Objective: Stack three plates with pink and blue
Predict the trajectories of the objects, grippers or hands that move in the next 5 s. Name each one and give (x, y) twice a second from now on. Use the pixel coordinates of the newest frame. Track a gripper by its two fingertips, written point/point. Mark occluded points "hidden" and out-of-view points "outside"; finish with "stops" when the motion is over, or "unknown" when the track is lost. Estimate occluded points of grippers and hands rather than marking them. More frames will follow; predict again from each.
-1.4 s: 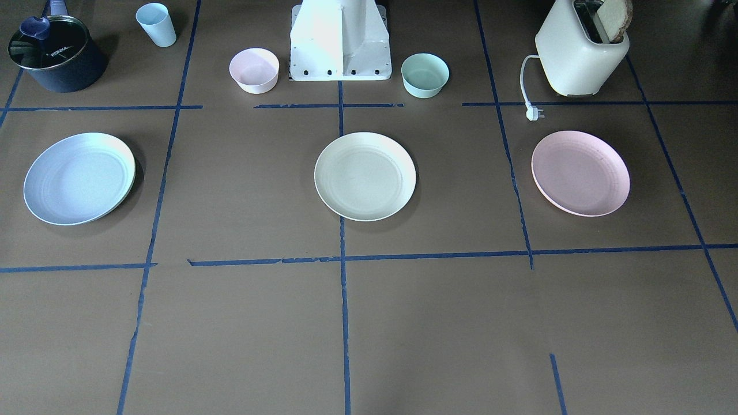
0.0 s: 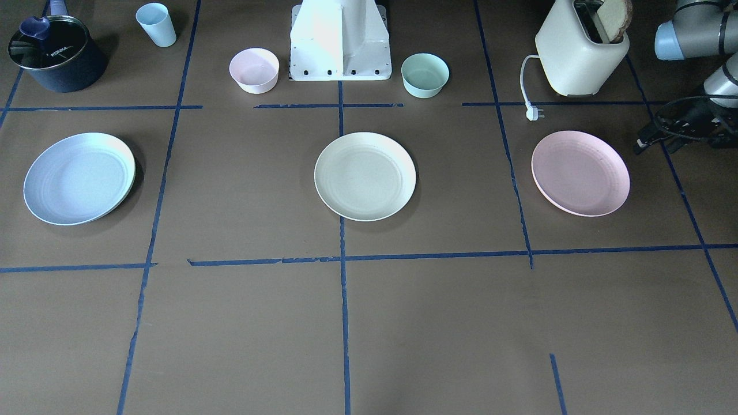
pink plate: (580, 173) (580, 173) (582, 170) (586, 163) (565, 163) (502, 176) (439, 189) (403, 183) (370, 174) stops
robot's left gripper: (661, 155)/(629, 156) (634, 171)/(604, 173) (625, 173)/(605, 175) (612, 165)/(610, 165) (634, 151)/(633, 151) (596, 178)/(595, 178) (491, 177)/(489, 178) (415, 163)/(414, 164) (411, 158)/(409, 159) (410, 150)/(404, 151) (436, 137)/(409, 138)

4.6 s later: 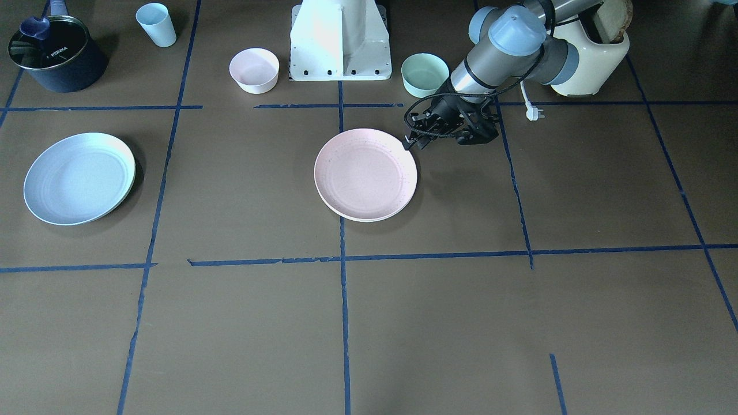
light blue plate: (80, 179) (80, 179) (80, 179) (80, 179) (80, 179) (81, 180) (105, 184) (160, 191) (215, 198) (271, 192) (327, 178)
robot's left gripper: (414, 148)/(404, 149) (441, 133)/(412, 135) (464, 108)/(428, 112) (476, 108)/(439, 111) (479, 109)/(441, 112) (482, 109)/(445, 113) (505, 110)/(468, 115) (570, 121)/(529, 124) (645, 132)/(599, 131) (712, 149)/(665, 145) (725, 155)/(679, 150)
robot's right gripper: outside outside outside (30, 180)/outside (46, 177)/(10, 177) (41, 180)/(32, 180) (41, 179)/(39, 179) (62, 183)/(60, 183) (138, 194)/(136, 195) (254, 187)/(252, 187) (309, 166)/(307, 167)

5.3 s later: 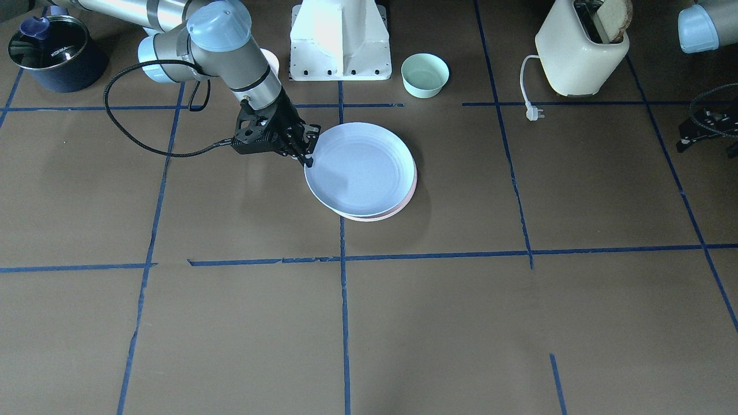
robot's left gripper: (725, 155)/(679, 150) (725, 155)/(679, 150) (726, 156)/(680, 151) outside/(698, 146) outside/(736, 144) outside stops
robot's right gripper: (313, 164)/(311, 164) (318, 161)/(312, 162) (314, 167)/(282, 169) (203, 191)/(157, 194) (51, 205)/outside outside outside outside stops

